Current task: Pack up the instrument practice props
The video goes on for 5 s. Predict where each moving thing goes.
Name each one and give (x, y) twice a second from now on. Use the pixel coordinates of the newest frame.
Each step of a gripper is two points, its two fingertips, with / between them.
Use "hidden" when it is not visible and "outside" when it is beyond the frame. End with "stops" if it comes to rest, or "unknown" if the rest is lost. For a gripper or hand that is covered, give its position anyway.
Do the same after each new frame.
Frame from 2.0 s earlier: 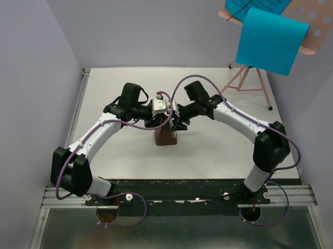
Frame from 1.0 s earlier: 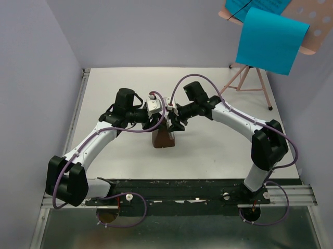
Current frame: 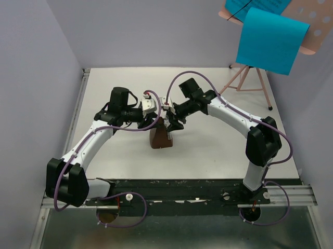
robot's right gripper: (168, 131)/(165, 121) (166, 130)/(164, 120) (168, 138)/(165, 123) (169, 137)/(166, 122) (168, 133)/(167, 122) (168, 134)/(167, 121) (166, 130)/(166, 119) stops

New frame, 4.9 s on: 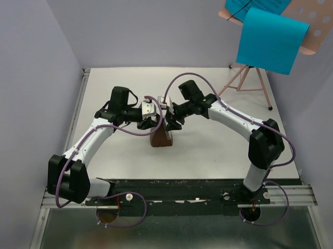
brown wooden metronome: (161, 133) (161, 132) (160, 134) (160, 134) (159, 134) (159, 133) (158, 129) (172, 118) (176, 115) stops
robot's left gripper: (160, 119)/(161, 126) (161, 117)/(162, 125) (156, 116)/(160, 133) (140, 116)/(150, 129) (132, 121)/(145, 130) (133, 122)/(145, 130) (134, 122)/(146, 131) (149, 125)/(158, 136) (159, 116)/(167, 127) (164, 116)/(172, 128) (165, 120)/(170, 127)
robot's right gripper: (165, 130)/(164, 120) (163, 130)/(164, 120) (159, 136)/(160, 120) (159, 122)/(159, 104) (157, 130)/(158, 114) (156, 130)/(157, 118) (153, 118)/(157, 112) (176, 102)/(183, 102) (179, 100)/(187, 101) stops

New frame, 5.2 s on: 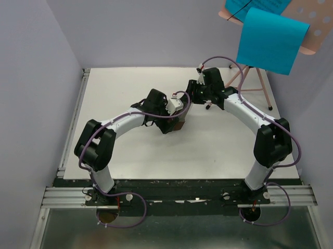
brown wooden metronome: (178, 114) (197, 122) (221, 129) (245, 135) (250, 136) (253, 137) stops
pink perforated music stand: (271, 44) (271, 44) (271, 44) (271, 44) (271, 44) (271, 44) (271, 44) (271, 44) (268, 42) (262, 39) (265, 47)
blue sheet music page: (258, 7) (258, 7) (258, 7) (258, 7) (258, 7) (258, 7) (258, 7) (258, 7) (253, 7) (242, 7) (252, 14)
blue sheet music page: (271, 41) (271, 41) (271, 41) (271, 41) (271, 41) (271, 41) (271, 41) (272, 41) (271, 36) (263, 32) (272, 44)
robot's left gripper: (164, 118)/(172, 130) (157, 110)/(167, 122) (152, 101)/(164, 110) (151, 101)/(164, 110) (152, 101)/(164, 110) (154, 103)/(166, 112) (152, 104)/(163, 114) (151, 104)/(162, 115) (151, 104)/(161, 115) (150, 107)/(160, 119) (150, 107)/(160, 119)
robot's right gripper: (182, 100)/(189, 101) (197, 107)/(206, 105) (224, 113)/(233, 113) (249, 122)/(259, 123) (250, 125)/(269, 127) (228, 115)/(243, 109) (212, 96)/(226, 97) (217, 84)/(228, 87) (225, 83)/(231, 85) (225, 84)/(225, 84) (223, 94)/(223, 94)

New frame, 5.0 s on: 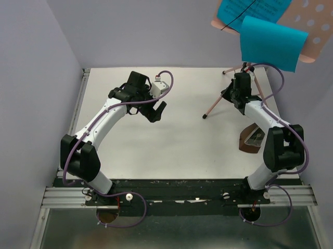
pink perforated music stand: (265, 47) (248, 50) (229, 53) (220, 55) (212, 56) (207, 57) stops
blue sheet music page: (252, 14) (229, 19) (204, 24) (197, 27) (191, 28) (186, 29) stops
blue sheet music page: (272, 44) (254, 52) (233, 61) (228, 66) (222, 69) (217, 72) (217, 76) (217, 78) (217, 72) (216, 69) (212, 71)
robot's left gripper: (150, 107)/(160, 119) (149, 110)/(160, 121) (147, 106)/(158, 118) (138, 104)/(151, 116) (136, 103)/(148, 116) (132, 102)/(145, 116) (129, 78)/(143, 96) (130, 54)/(146, 75) (136, 19)/(155, 44) outside/(164, 24) outside/(162, 8)
robot's right gripper: (223, 94)/(223, 94) (210, 97)/(210, 97) (195, 110)/(195, 110) (193, 121)/(193, 121) (182, 124)/(188, 124) (189, 141)/(197, 134) (204, 152)/(211, 138) (229, 145)/(245, 132) (245, 117)/(266, 96) (193, 65)/(203, 49) (183, 55)/(191, 37)

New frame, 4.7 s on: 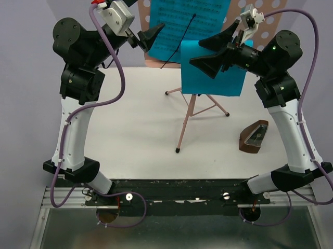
blue sheet music page: (186, 29) (186, 29) (181, 29) (179, 29) (179, 29) (179, 31) (169, 24) (125, 22) (91, 41) (101, 77) (110, 108)
blue sheet music page: (215, 68) (211, 73) (206, 70) (205, 71) (204, 72) (204, 72) (208, 67) (210, 64) (212, 64) (214, 65) (213, 68)
robot's left gripper: outside/(162, 20) outside/(164, 5) outside/(167, 1) outside outside/(154, 15) (145, 8)/(157, 23) (147, 9)/(147, 9) outside (67, 41)/(67, 41) (92, 79)/(92, 79) (103, 99)/(103, 99)
robot's right gripper: (190, 60)/(198, 43) (180, 48)/(191, 33) (165, 49)/(175, 33) (164, 56)/(170, 36) (163, 58)/(169, 38) (163, 59)/(169, 38) (162, 57)/(170, 37) (166, 54)/(177, 34) (172, 50)/(186, 30) (175, 47)/(191, 27) (194, 48)/(214, 25)

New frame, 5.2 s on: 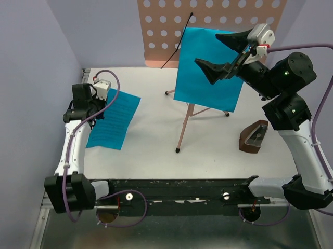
blue sheet music page: (112, 119) (101, 127) (100, 130) (103, 131) (106, 131) stops
blue sheet music page: (213, 68) (213, 67) (213, 67) (213, 68) (211, 68) (209, 70) (219, 55) (228, 40) (219, 61) (209, 81) (209, 77)
robot's left gripper: (102, 110)/(102, 110) (87, 116)/(87, 116) (84, 123)/(88, 124) (78, 121)/(93, 126) (73, 112)/(89, 117) (79, 104)/(95, 109) (88, 95)/(105, 99) (107, 88)/(123, 96) (116, 79)/(134, 95) (133, 103)/(144, 121) (147, 72)/(159, 100)
robot's right gripper: (197, 57)/(216, 35) (215, 95)/(233, 73) (244, 96)/(266, 78) (244, 91)/(261, 72) (228, 84)/(239, 69) (216, 85)/(224, 76) (227, 64)/(227, 63) outside (249, 41)/(249, 41) (212, 104)/(212, 104) (222, 86)/(222, 86)

